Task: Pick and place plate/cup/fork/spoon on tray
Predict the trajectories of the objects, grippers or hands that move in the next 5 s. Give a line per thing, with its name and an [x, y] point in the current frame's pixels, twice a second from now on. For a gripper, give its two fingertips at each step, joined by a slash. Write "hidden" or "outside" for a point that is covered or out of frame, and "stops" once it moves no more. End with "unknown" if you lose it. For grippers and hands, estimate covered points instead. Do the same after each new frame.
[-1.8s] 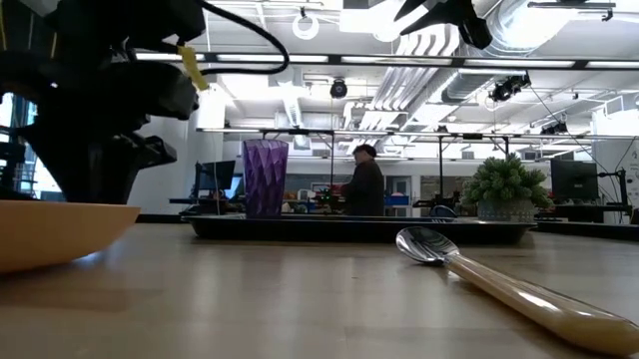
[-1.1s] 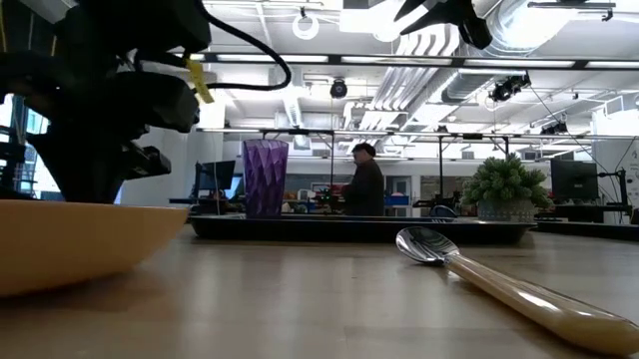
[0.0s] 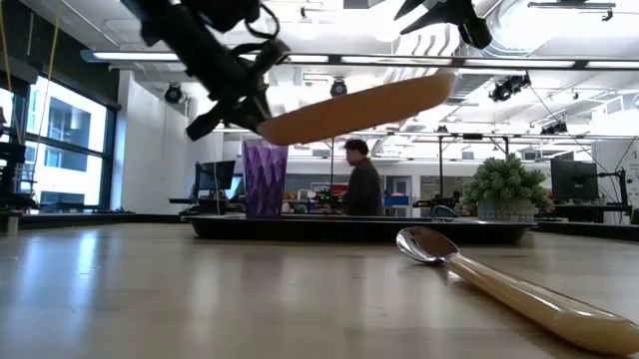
orange plate: [356, 110] [356, 157] [355, 194] [350, 202] [347, 207] [346, 215] stops
robot's left gripper: [278, 141]/[278, 141] [274, 171]/[274, 171] [277, 198]/[277, 198] [271, 200]/[271, 200] [274, 207]/[274, 207] stops

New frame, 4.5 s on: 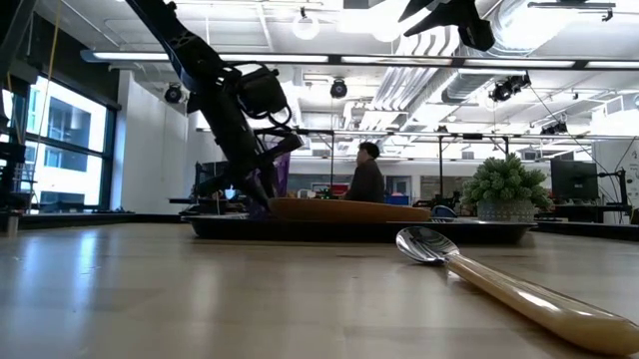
robot's left gripper: [274, 211]/[276, 210] [274, 211]/[276, 210] [272, 212]/[276, 210] [269, 209]/[280, 204] [260, 187]/[271, 182] [265, 123]/[273, 116] [264, 59]/[268, 46] [254, 24]/[255, 11] [248, 15]/outside [236, 35]/[238, 21] [235, 37]/[237, 23]
robot's right gripper: [399, 24]/[403, 33] [399, 24]/[403, 33] [399, 24]/[403, 33] [399, 24]/[403, 33] [399, 24]/[403, 33] [409, 10]/[414, 20] outside outside outside outside [416, 11]/[435, 22]

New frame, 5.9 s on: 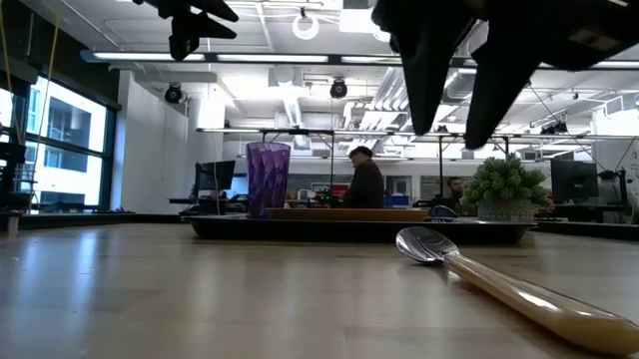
spoon with wooden handle: [519, 293] [519, 293] [519, 293] [526, 286] [511, 273] [449, 201] [406, 126] [439, 73] [469, 68] [466, 126] [438, 155]
robot's left gripper: [235, 36]/[237, 23] [235, 36]/[237, 23] [236, 36]/[237, 23] [236, 38]/[237, 25] [236, 38]/[237, 25] [232, 43]/[234, 30] [226, 50]/[227, 38] stops
robot's right gripper: [432, 129]/[472, 141] [449, 218]/[492, 225] [457, 274]/[500, 278] [472, 276]/[477, 276] [451, 261]/[454, 261] [409, 205]/[411, 206] [391, 131]/[393, 131] [446, 61]/[447, 61] [477, 65]/[478, 65] [457, 134]/[458, 134] [430, 152]/[431, 153]

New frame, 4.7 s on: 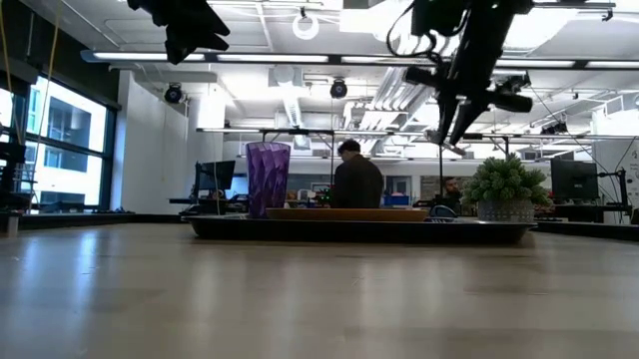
spoon with wooden handle: [445, 144] [432, 163] [436, 202] [439, 211] [441, 217] [442, 223] stops
robot's left gripper: [227, 48]/[228, 37] [228, 52]/[229, 41] [228, 53]/[229, 42] [228, 53]/[229, 42] [228, 53]/[229, 42] [228, 53]/[229, 43] [228, 53]/[229, 43] [228, 53]/[229, 43] [228, 53]/[229, 43] [228, 53]/[229, 42] outside
robot's right gripper: [442, 146]/[443, 146] [430, 164]/[431, 164] [435, 204]/[435, 204] [437, 210]/[438, 210] [438, 222]/[438, 222] [439, 229]/[440, 229] [436, 230]/[441, 230] [435, 229]/[443, 229] [438, 226]/[447, 226] [431, 203]/[440, 204] [366, 93]/[372, 98]

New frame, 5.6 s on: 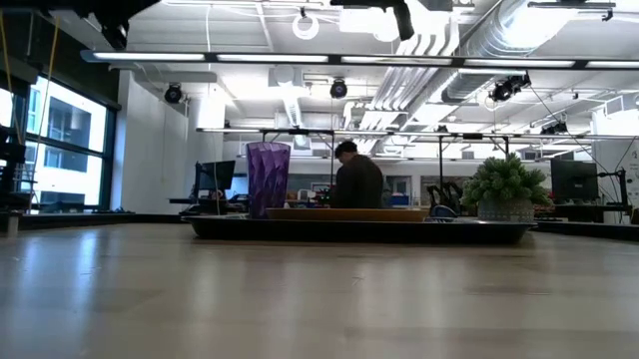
robot's left gripper: outside [167, 44]/[161, 31] [175, 91]/[172, 81] [176, 107]/[175, 98] stops
robot's right gripper: outside/[330, 1] outside outside outside outside [507, 37]/[504, 45] [511, 62]/[506, 70] [523, 76]/[515, 84] stops

